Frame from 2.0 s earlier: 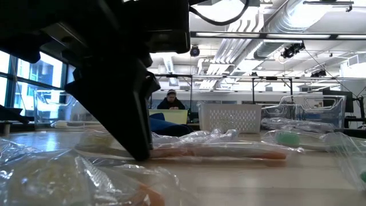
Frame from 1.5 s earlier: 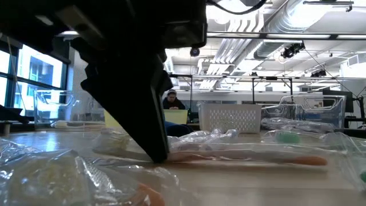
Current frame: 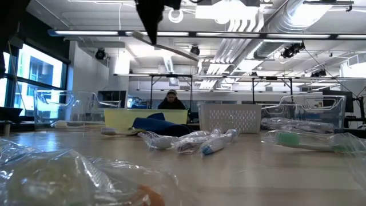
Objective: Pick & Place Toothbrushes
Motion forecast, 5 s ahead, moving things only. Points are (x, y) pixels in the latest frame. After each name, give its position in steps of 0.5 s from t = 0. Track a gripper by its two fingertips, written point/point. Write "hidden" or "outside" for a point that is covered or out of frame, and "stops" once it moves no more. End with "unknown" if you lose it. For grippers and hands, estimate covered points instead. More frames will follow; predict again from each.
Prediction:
wrapped orange toothbrush: (165, 48) (112, 70) (89, 89) (89, 98) (87, 106) (84, 112) (78, 125) stops
robot's left gripper: (153, 44)/(153, 44) (105, 67)/(105, 67) (82, 87)/(82, 87) (83, 96)/(83, 96) (78, 106)/(78, 106) (81, 106)/(81, 106) (80, 106)/(84, 106) (84, 106)/(89, 106) (84, 106)/(89, 106) (105, 84)/(108, 84) (132, 35)/(133, 34)

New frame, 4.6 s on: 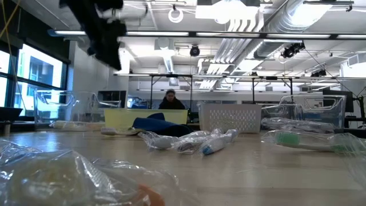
robot's left gripper: (117, 72)/(119, 72) (134, 29)/(136, 28) (144, 1)/outside outside outside outside outside outside outside stops
robot's right gripper: outside outside outside outside (313, 58)/(313, 58) (335, 77)/(331, 83) outside/(356, 119) outside outside outside outside

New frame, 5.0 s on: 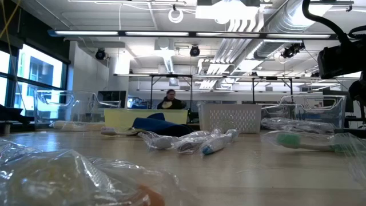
wrapped green toothbrush: (332, 144) (330, 142) (321, 113) (290, 95) (258, 76) (227, 58) (226, 80) (224, 101) (224, 111) (224, 114) (224, 114)
robot's left gripper: outside outside outside outside outside (156, 21)/(156, 19) (158, 22)/(160, 20) stops
robot's right gripper: outside outside outside (264, 50)/(264, 50) (232, 35)/(233, 35) (232, 59)/(233, 59) (229, 91)/(229, 91) (233, 101)/(233, 101) (234, 97)/(237, 95) (223, 56)/(227, 58) (221, 38)/(222, 42)

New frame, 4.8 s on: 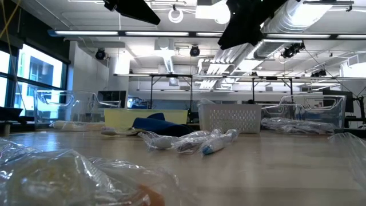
robot's left gripper: (159, 21)/(159, 21) (159, 21)/(159, 21) (159, 18)/(158, 14) (158, 23)/(158, 14) (164, 44)/(168, 35) (176, 67)/(181, 59) (160, 98)/(166, 94) (162, 99)/(168, 94) (176, 91)/(186, 81) (201, 101)/(209, 96) (184, 109)/(189, 107)
robot's right gripper: (221, 44)/(224, 48) (220, 29)/(221, 34) outside/(229, 8) outside outside outside/(250, 3) outside/(254, 9) (256, 2)/(255, 11) (259, 6)/(257, 15) (275, 0)/(271, 10) (288, 2)/(283, 11)

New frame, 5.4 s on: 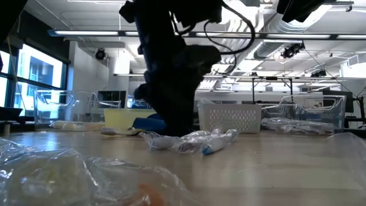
wrapped gray toothbrush: (170, 141) (167, 140) (164, 138) (164, 137) (171, 136) (179, 85) (163, 76) (151, 84) (151, 101) hidden hidden
wrapped maroon toothbrush: (196, 142) (192, 142) (189, 141) (188, 141) (180, 142) stops
robot's left gripper: (179, 127)/(189, 124) (177, 136)/(189, 135) (168, 135)/(181, 136) (167, 146)/(175, 148) (172, 142)/(173, 142) (179, 85)/(179, 84) (155, 71)/(155, 71) (141, 85)/(141, 85) (148, 105)/(148, 105) (146, 114)/(148, 115) (147, 113)/(149, 113)
robot's right gripper: (293, 10)/(287, 19) (296, 15)/(290, 23) (296, 15)/(290, 23) (296, 15)/(291, 23) (297, 16)/(291, 23) (306, 12)/(299, 20) (283, 12)/(278, 19) (260, 7)/(259, 15) (255, 8)/(256, 16) stops

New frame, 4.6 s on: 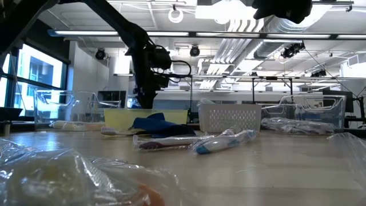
robot's left gripper: (146, 114)/(148, 115) (148, 112)/(150, 113) (150, 106)/(152, 105) (158, 97)/(161, 96) (185, 72)/(184, 73) (181, 29)/(178, 28) (175, 4)/(171, 0) outside stops
robot's right gripper: (255, 8)/(257, 16) (256, 8)/(257, 16) (256, 8)/(257, 16) (256, 8)/(256, 16) (256, 8)/(256, 16) (254, 10)/(255, 17) (252, 11)/(253, 17) (276, 7)/(270, 15) (321, 13)/(311, 23) outside outside

